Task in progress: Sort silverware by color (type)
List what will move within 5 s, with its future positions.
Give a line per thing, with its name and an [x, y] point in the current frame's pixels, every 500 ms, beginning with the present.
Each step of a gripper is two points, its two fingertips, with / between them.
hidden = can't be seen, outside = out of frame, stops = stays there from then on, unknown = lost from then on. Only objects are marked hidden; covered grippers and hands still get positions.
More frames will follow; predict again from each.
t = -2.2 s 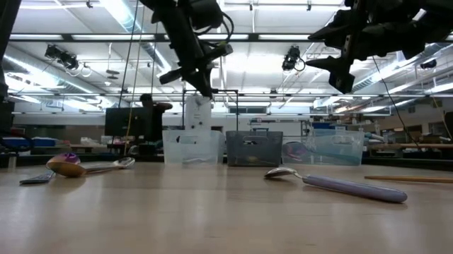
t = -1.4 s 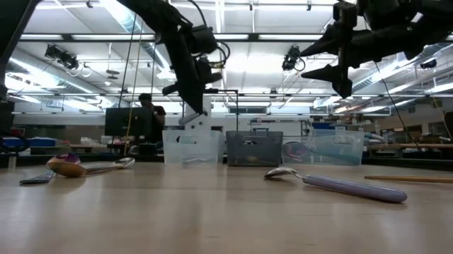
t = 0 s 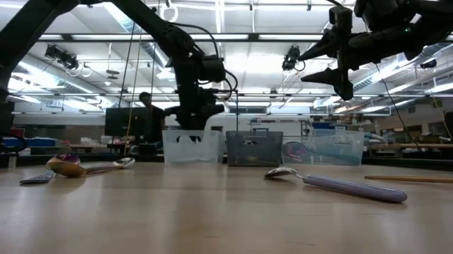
lavender-handled metal spoon: [102, 166] [102, 166] [102, 166] [102, 166] [103, 166] [104, 166] [101, 165] [115, 154] [141, 137] [161, 127] [179, 123]
iridescent purple and teal spoon: [52, 169] [52, 169] [52, 169] [52, 169] [52, 169] [52, 169] [38, 169] [30, 169] stops
robot's left gripper: [195, 141]/[201, 141] [197, 115]/[204, 113] [174, 104]/[181, 102] [127, 132]/[135, 132] [111, 157]/[119, 158] [109, 165]/[118, 166] [100, 171]/[106, 172] [106, 173]/[107, 173] [143, 144]/[143, 144] [199, 106]/[199, 106] [208, 92]/[208, 91]
robot's right gripper: [297, 61]/[301, 80] [298, 57]/[300, 77] [298, 50]/[299, 71] [301, 44]/[300, 66] stops

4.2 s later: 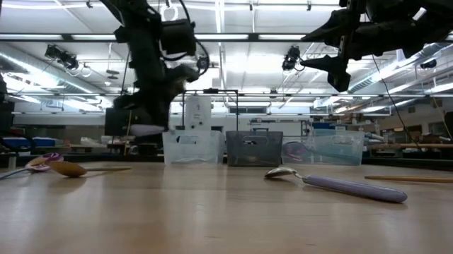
lavender-handled metal spoon: [151, 130] [168, 126] [186, 121] [201, 120] [198, 139] [195, 151] [194, 155] stops
robot's left gripper: [165, 131]/[166, 131] [204, 98]/[204, 98] [205, 94]/[205, 94] [205, 115]/[205, 115] [200, 137]/[201, 137] [194, 145]/[194, 145] [191, 142]/[196, 142] [188, 120]/[195, 118] [178, 115]/[185, 113] [159, 114]/[168, 112] [103, 105]/[104, 104]
robot's right gripper: [301, 42]/[300, 64] [301, 41]/[300, 64] [301, 42]/[300, 64] [301, 47]/[301, 69] [299, 53]/[300, 74] [298, 54]/[300, 74] [298, 54]/[300, 74] [298, 52]/[300, 73] [300, 44]/[300, 66] [305, 37]/[302, 61] [309, 30]/[305, 56]

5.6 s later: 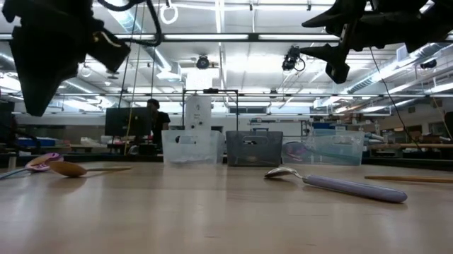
iridescent purple and teal spoon: [28, 169] [28, 169] [28, 169] [28, 169] [28, 169] [28, 169] [32, 168] [38, 168] [44, 167] [49, 165] [59, 160]
robot's left gripper: [36, 116]/[34, 115] [6, 131]/[12, 130] [3, 145]/[27, 143] outside/[29, 146] outside/[30, 147] [23, 157]/[52, 155] outside/[30, 176] [16, 176]/[18, 176] [45, 173]/[48, 173] [53, 172]/[55, 171] [72, 161]/[74, 161]

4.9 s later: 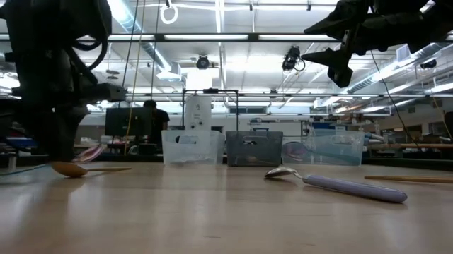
iridescent purple and teal spoon: [54, 163] [84, 147] [140, 130] [191, 107] [228, 83] [264, 60] [281, 57] [285, 56] [292, 43] [295, 39] [299, 57]
robot's left gripper: [64, 166]/[66, 165] [99, 144]/[101, 144] [147, 128]/[148, 127] [198, 97]/[199, 96] [221, 63]/[221, 62] [259, 49]/[260, 48] [282, 54]/[283, 54] [282, 48]/[283, 47] [287, 37]/[288, 36] [293, 28]/[294, 27] [291, 33]/[293, 31]
robot's right gripper: [304, 35]/[301, 58] [304, 35]/[301, 58] [304, 35]/[301, 58] [304, 35]/[301, 58] [302, 39]/[300, 61] [301, 54]/[301, 72] [300, 67]/[303, 79] [299, 66]/[302, 77] [293, 51]/[296, 62] [286, 45]/[288, 55] [287, 48]/[288, 49]

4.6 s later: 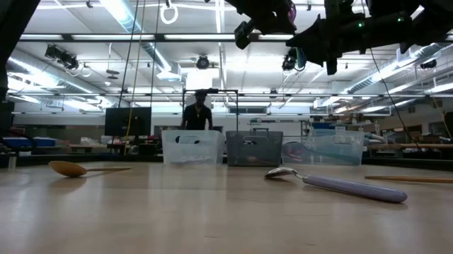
iridescent purple and teal spoon: [295, 38] [300, 62] [304, 85] [312, 106] [319, 130] [322, 140] [322, 148] [321, 152] stops
robot's left gripper: [293, 28]/[294, 27] [290, 35]/[293, 32] [279, 56]/[289, 50] [280, 68]/[289, 62] [275, 83]/[283, 78] [275, 106]/[282, 98] [250, 96]/[255, 87] [240, 101]/[246, 92] [196, 126]/[207, 121] [142, 136]/[155, 134] [91, 144]/[105, 145]
robot's right gripper: [286, 45]/[288, 55] [288, 50]/[288, 50] [304, 94]/[304, 94] [315, 113]/[315, 114] [322, 136]/[322, 136] [327, 149]/[328, 149] [326, 151]/[329, 151] [300, 123]/[305, 124] [279, 99]/[283, 104] [276, 86]/[277, 94] [277, 83]/[277, 91]

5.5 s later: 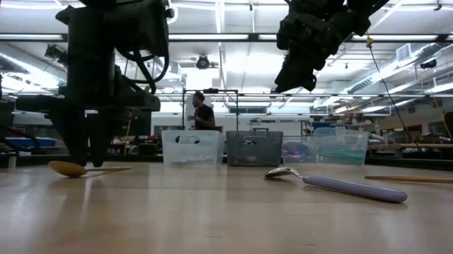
wooden spoon: [86, 169] [119, 145] [152, 122] [194, 85] [239, 40] [245, 37] [247, 47] [248, 52] [250, 58] [252, 62] [253, 67]
robot's left gripper: [82, 167]/[98, 167] [82, 181]/[91, 181] [130, 153]/[131, 153] [210, 80]/[210, 79] [242, 43]/[242, 43] [240, 47]/[241, 47] [235, 59]/[235, 60] [235, 69]/[235, 70] [236, 69]/[236, 69] [238, 64]/[237, 69] [243, 54]/[248, 58]
robot's right gripper: [276, 83]/[277, 91] [275, 82]/[275, 90] [273, 81]/[274, 89] [256, 45]/[255, 58] [248, 18]/[245, 37] outside/[273, 22] [285, 15]/[287, 37] [268, 39]/[274, 61] [259, 42]/[261, 52] [260, 51]/[260, 52] [254, 61]/[254, 62]

